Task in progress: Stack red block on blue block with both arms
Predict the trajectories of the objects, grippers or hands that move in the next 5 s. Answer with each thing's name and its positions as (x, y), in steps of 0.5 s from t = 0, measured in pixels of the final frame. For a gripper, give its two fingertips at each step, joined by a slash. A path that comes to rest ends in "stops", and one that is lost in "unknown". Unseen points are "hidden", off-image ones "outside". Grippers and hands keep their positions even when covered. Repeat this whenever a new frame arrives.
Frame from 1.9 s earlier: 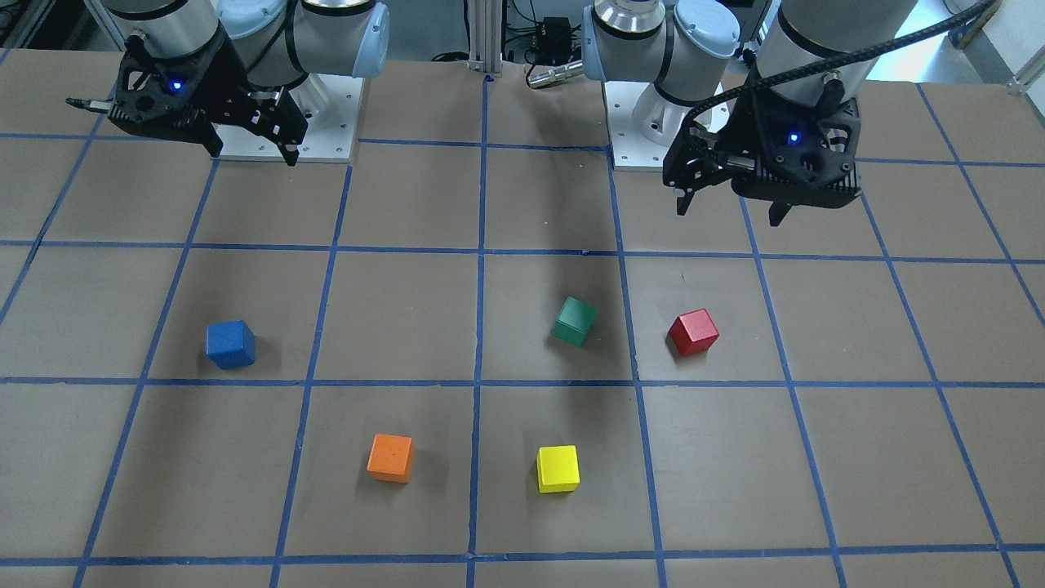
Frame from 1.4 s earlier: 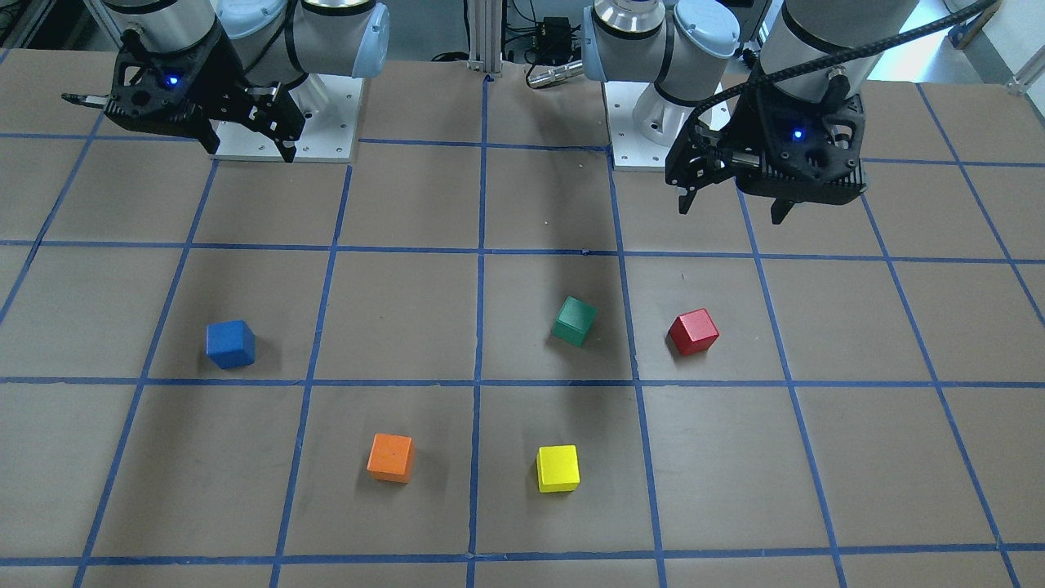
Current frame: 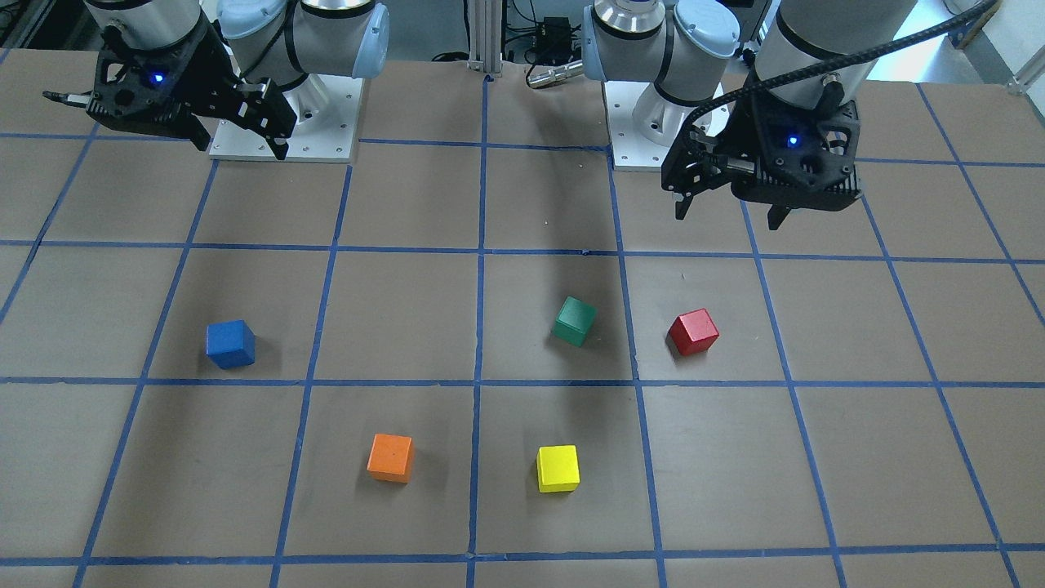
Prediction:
robot's left gripper: (766, 223)/(682, 214) (764, 224)/(681, 215) (770, 253)/(697, 249) (755, 310)/(694, 306) (725, 332)/(671, 328) (709, 342)/(667, 341) (697, 357)/(663, 355) (584, 356)/(548, 355) (504, 347)/(470, 346) (503, 354)/(455, 352) (553, 362)/(490, 357)
robot's right gripper: (282, 156)/(210, 147) (277, 158)/(205, 148) (265, 159)/(191, 147) (262, 159)/(188, 147) (262, 158)/(188, 147) (261, 159)/(187, 147) (261, 160)/(186, 148) (261, 160)/(187, 148) (261, 159)/(187, 148) (261, 160)/(186, 148) (254, 158)/(178, 145)

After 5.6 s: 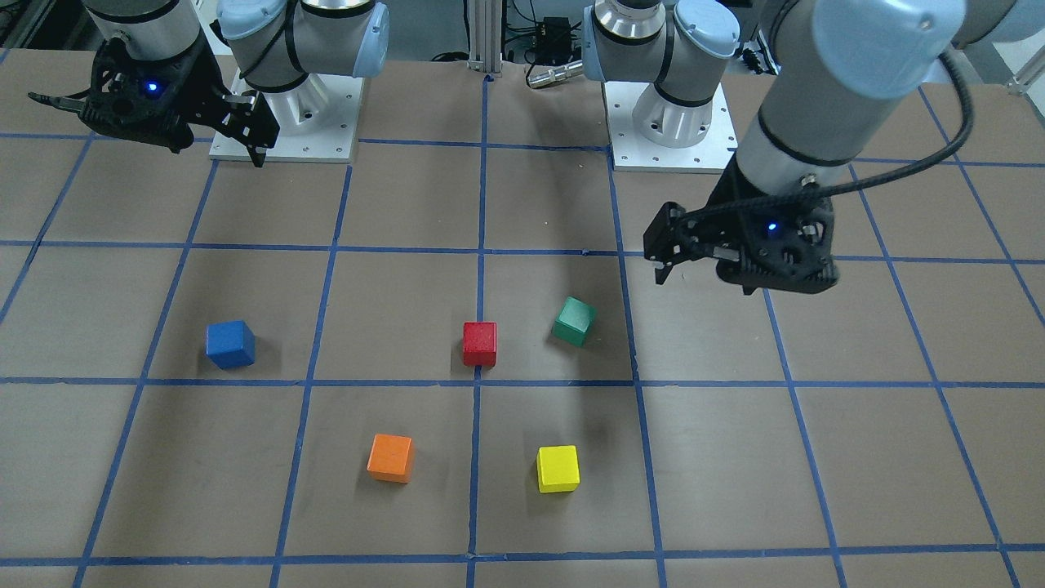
red block: (478, 343) (478, 343) (478, 343) (478, 343) (478, 343) (478, 343) (478, 343) (442, 340) (402, 336) (319, 329) (235, 322)
robot's left gripper: (737, 289)/(658, 279) (775, 232)/(692, 221) stops
robot's right gripper: (261, 163)/(186, 150) (340, 235)/(268, 234) (433, 307)/(366, 310) (484, 339)/(424, 344) (501, 330)/(442, 336) (505, 335)/(449, 341) (498, 338)/(459, 343) (491, 338)/(458, 342) (422, 334)/(385, 332) (306, 314)/(266, 311) (233, 311)/(195, 309)

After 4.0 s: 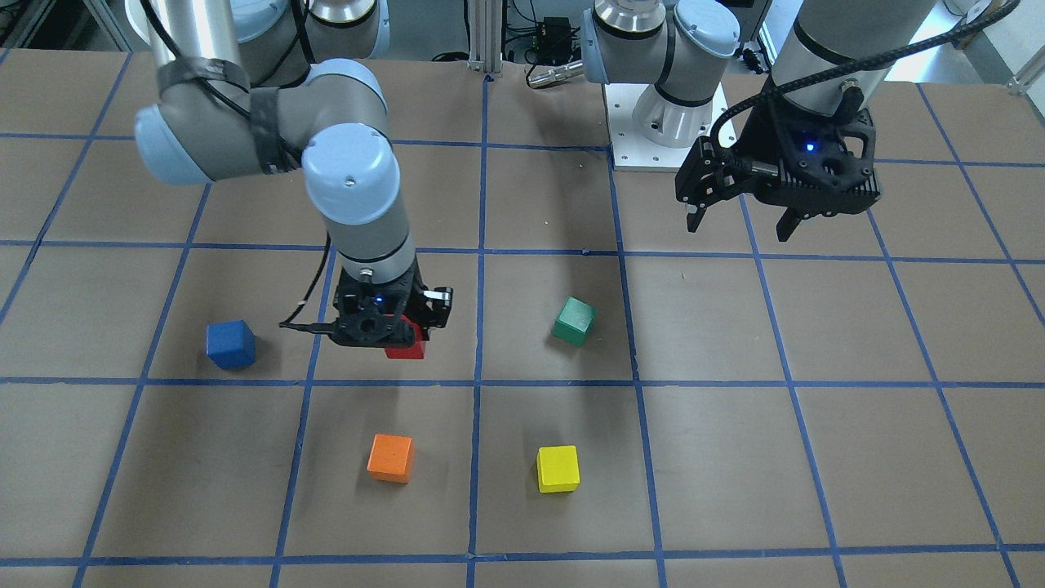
red block: (405, 336) (321, 329) (237, 322) (201, 322) (208, 329) (214, 335) stops
robot's right gripper: (426, 334)/(389, 333) (308, 315)/(269, 312) (235, 310)/(196, 309) (218, 331)/(179, 331) (229, 338)/(191, 341) (236, 335)/(199, 338) (237, 333)/(200, 337) (239, 332)/(189, 338) (237, 328)/(172, 334) (211, 279)/(138, 282) (210, 203)/(133, 201)

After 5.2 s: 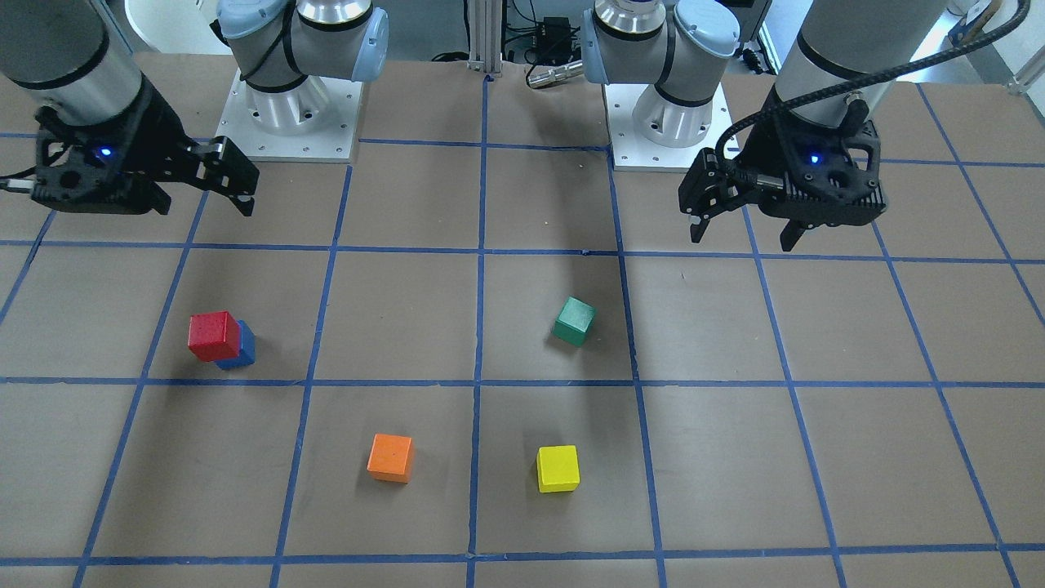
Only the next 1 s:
robot's right gripper: (245, 208)/(169, 206) (291, 217)/(213, 211) (279, 208)/(199, 198)

